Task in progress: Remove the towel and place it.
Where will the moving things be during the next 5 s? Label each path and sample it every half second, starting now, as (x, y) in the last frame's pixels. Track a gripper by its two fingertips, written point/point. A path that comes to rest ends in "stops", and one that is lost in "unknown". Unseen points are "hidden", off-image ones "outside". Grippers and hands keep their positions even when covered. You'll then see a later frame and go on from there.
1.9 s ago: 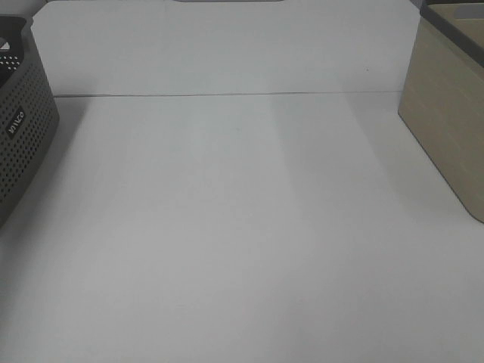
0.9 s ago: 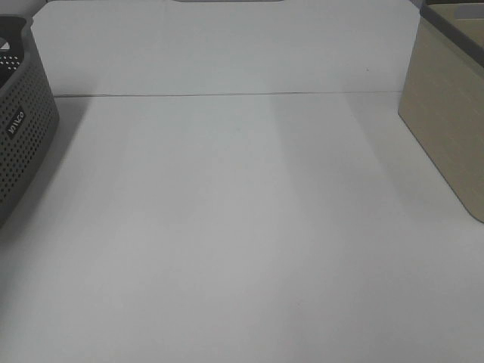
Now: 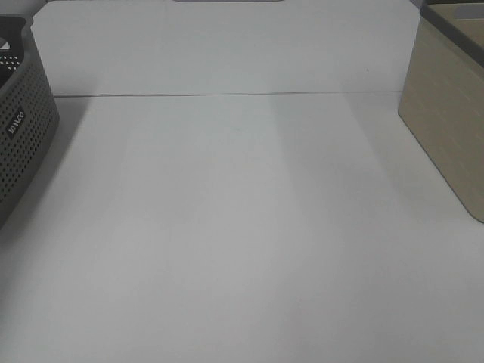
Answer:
dark navy towel: (3, 79) (3, 78) (2, 67) (31, 64) (60, 61) (86, 69) (107, 73) (116, 74) (127, 73) (133, 75) (142, 76)
right gripper: outside outside outside outside outside (336, 129)/(370, 90) (230, 134)/(260, 100) (202, 147)/(231, 112) (204, 165)/(236, 121) (212, 132)/(233, 114) (222, 127)/(230, 120)

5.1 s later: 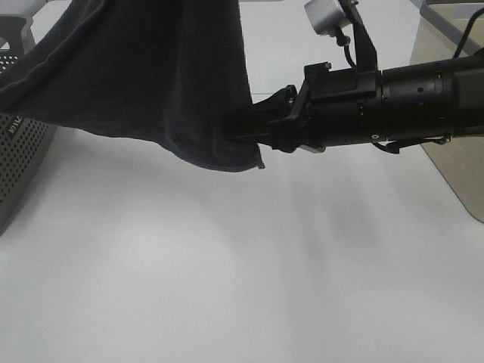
dark navy towel: (144, 76) (202, 79) (261, 82) (293, 84) (253, 67) (226, 70) (217, 70) (218, 57) (231, 50) stops

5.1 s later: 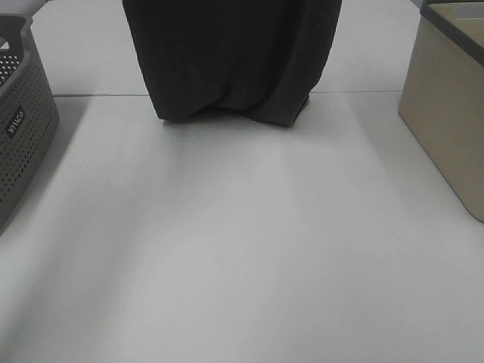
dark navy towel: (231, 53) (230, 57) (223, 64) (224, 96) (240, 147) (244, 220) (242, 253) (241, 264) stops
left gripper: outside outside outside outside (17, 153)/(23, 147) outside outside (53, 361)/(59, 361) (106, 361)/(112, 361) (152, 361)/(163, 361) (132, 361)/(196, 361)
right gripper: outside outside outside outside (434, 94)/(440, 100) (466, 243)/(473, 249) (451, 309)/(459, 313) (418, 331)/(427, 334) (415, 355)/(424, 358) (419, 358)/(428, 361) (390, 360)/(437, 357)

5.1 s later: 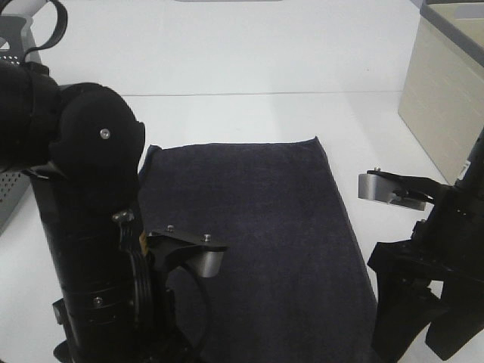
dark navy towel: (240, 265) (240, 264) (240, 263) (240, 263) (240, 263) (240, 263) (240, 263) (240, 263) (239, 261) (236, 256) (241, 239)
left gripper: (129, 361)/(200, 361) (127, 268)/(193, 283) (120, 206)/(178, 216) (110, 161)/(160, 155) (121, 166)/(167, 154) (125, 165)/(170, 153) (140, 159)/(170, 150) (157, 151)/(169, 147) (161, 143)/(166, 140) (159, 132)/(164, 129) (164, 101)/(170, 97)
right gripper: (386, 360)/(439, 356) (364, 255)/(417, 253) (345, 184)/(394, 188) (328, 129)/(371, 142) (322, 126)/(359, 141) (313, 137)/(347, 151) (311, 141)/(334, 151) (310, 144)/(321, 148) (310, 140)/(316, 143) (311, 131)/(316, 133) (309, 86)/(313, 89)

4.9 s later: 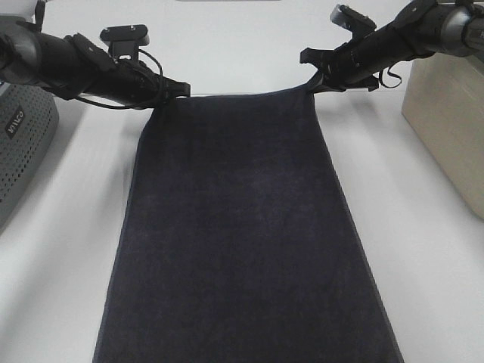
dark navy towel: (241, 240) (241, 231) (240, 225) (240, 225) (240, 228) (240, 231) (240, 234) (240, 237) stops
left gripper: (163, 104)/(169, 101) (175, 85)/(181, 81) (178, 77)/(184, 73) (176, 80)/(182, 76) (178, 86)/(184, 81) (180, 92)/(186, 87) (181, 99)/(187, 94) (181, 105)/(188, 100) (172, 107)/(186, 95) (160, 105)/(175, 95) (153, 81)/(171, 70)
right gripper: (308, 88)/(312, 91) (312, 70)/(317, 74) (310, 58)/(314, 62) (307, 61)/(312, 65) (307, 69)/(311, 74) (306, 76)/(310, 81) (305, 82)/(310, 88) (305, 89)/(309, 94) (298, 86)/(307, 95) (288, 54)/(304, 63) (288, 42)/(306, 50)

